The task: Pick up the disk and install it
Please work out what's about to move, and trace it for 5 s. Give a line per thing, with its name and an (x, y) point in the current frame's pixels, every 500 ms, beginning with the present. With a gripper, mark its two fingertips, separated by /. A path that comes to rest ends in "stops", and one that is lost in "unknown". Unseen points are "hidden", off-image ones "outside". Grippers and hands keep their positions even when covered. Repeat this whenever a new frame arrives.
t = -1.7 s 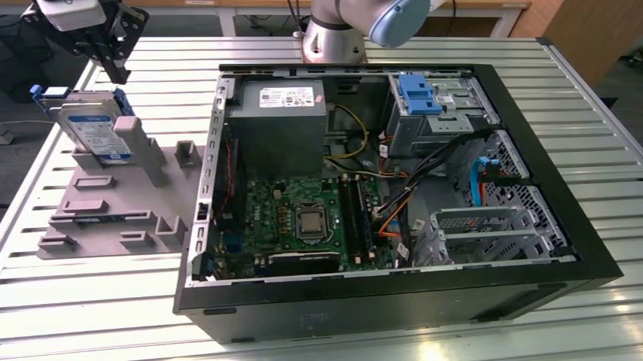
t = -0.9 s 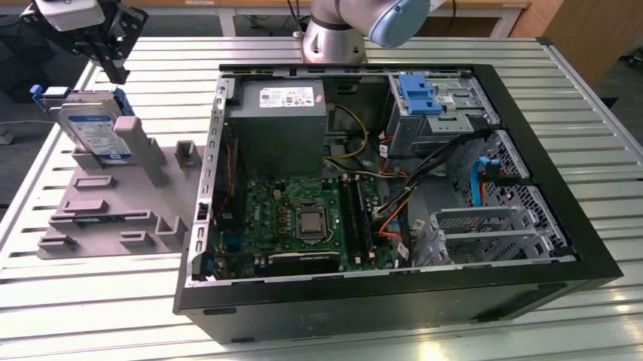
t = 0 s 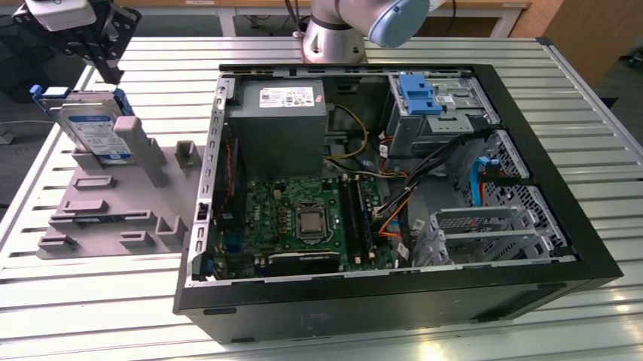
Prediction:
gripper: (119, 81)/(119, 81) (117, 81)/(117, 81) (117, 81)/(116, 81) (115, 81)/(115, 81) (112, 81)/(111, 81) (101, 81)/(101, 81) (86, 81)/(85, 81) (75, 81)/(75, 81) (72, 81)/(71, 81) (64, 81)/(63, 81) (56, 81)/(56, 81)

